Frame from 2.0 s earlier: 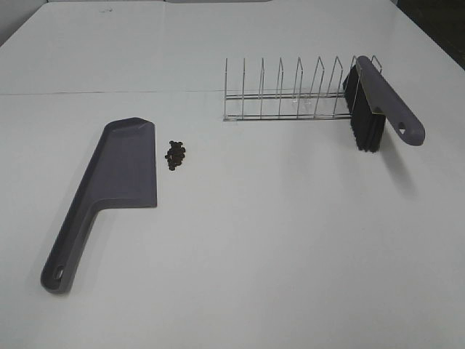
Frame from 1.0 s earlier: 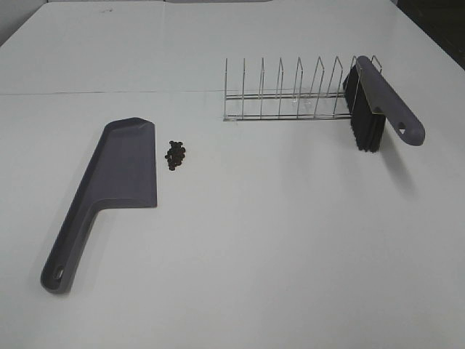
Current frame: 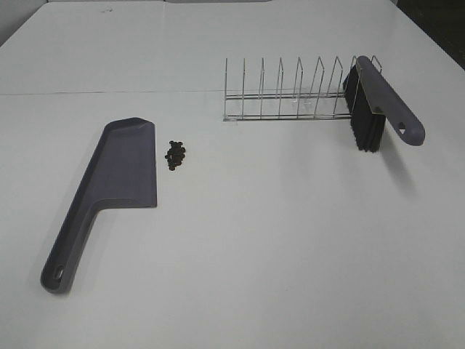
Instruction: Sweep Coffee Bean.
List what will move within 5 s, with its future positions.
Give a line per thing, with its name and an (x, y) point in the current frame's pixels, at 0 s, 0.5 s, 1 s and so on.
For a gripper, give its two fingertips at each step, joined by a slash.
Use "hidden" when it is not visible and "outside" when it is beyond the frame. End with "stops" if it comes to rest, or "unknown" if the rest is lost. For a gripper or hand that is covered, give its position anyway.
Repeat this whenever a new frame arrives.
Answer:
left gripper: outside outside outside outside outside outside outside outside outside (50, 206)/(93, 203) (58, 216)/(93, 216)

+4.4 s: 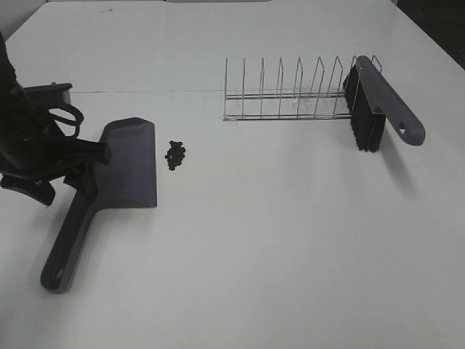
gray dustpan: (108, 188) (109, 187) (111, 187) (109, 180) (105, 170) (102, 159) stops
gray brush with black bristles: (378, 105) (378, 105) (378, 105) (378, 105) (378, 105) (378, 105) (378, 105) (378, 105) (378, 105) (378, 105) (382, 92)
left gripper: (49, 204)/(93, 200) (56, 214)/(93, 213) (64, 224)/(94, 226) (64, 223)/(91, 225) (60, 213)/(87, 216) (55, 204)/(83, 206) (53, 205)/(81, 207) stops
right gripper: outside outside outside outside outside outside outside (405, 41)/(464, 51) (388, 60)/(439, 67) (367, 83)/(408, 88) (368, 79)/(401, 81)

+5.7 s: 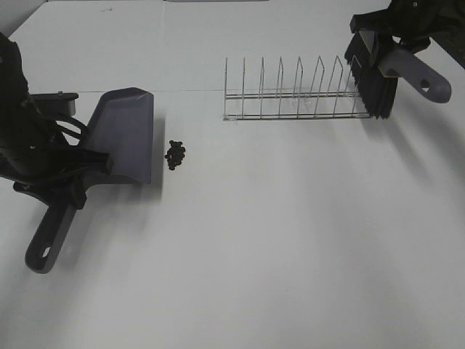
gray dustpan: (100, 162) (100, 164) (100, 185) (103, 190) stops
gray brush with black bristles: (389, 71) (410, 19) (400, 92) (333, 140) (260, 155) (194, 161) (173, 150) (203, 82) (291, 37) (403, 44) (414, 63)
pile of coffee beans: (175, 155) (175, 155) (175, 155) (175, 155) (173, 155) (161, 159) (124, 175) (118, 176) stops
left gripper: (52, 207)/(80, 209) (52, 208)/(80, 211) (51, 227)/(78, 230) (56, 232)/(83, 234) stops
right gripper: (375, 65)/(400, 62) outside (386, 87)/(414, 81) (312, 134)/(337, 129) (238, 151)/(262, 144) (172, 155)/(196, 149) (152, 142)/(177, 135) (181, 78)/(207, 71) (265, 32)/(291, 24) (381, 43)/(409, 37) (395, 61)/(422, 56)

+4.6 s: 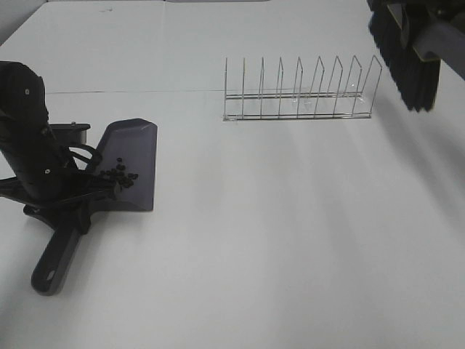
gray dustpan: (104, 189) (104, 189) (104, 189) (104, 189) (105, 186) (117, 181) (143, 176) stops
gray brush with black bristles: (426, 47) (411, 67) (396, 87) (384, 103) stops
pile of coffee beans: (118, 176) (118, 176) (118, 176) (119, 175) (119, 173) (132, 168) (157, 165) (161, 169) stops
left gripper: (57, 230)/(84, 233) (57, 230)/(84, 233) (57, 230)/(84, 233) (57, 230)/(84, 233) (57, 227)/(84, 230) (69, 222)/(96, 225) (97, 216)/(124, 220) (102, 216)/(138, 220) (85, 196)/(135, 198) (25, 153)/(76, 154) outside
right gripper: (405, 47)/(433, 41) (392, 65)/(419, 59) (379, 83)/(405, 77) (369, 95)/(397, 90) (366, 87)/(415, 83) (359, 79)/(420, 76) (348, 74)/(409, 74) (352, 80)/(414, 80) (369, 90)/(437, 89) (412, 135)/(459, 135) outside

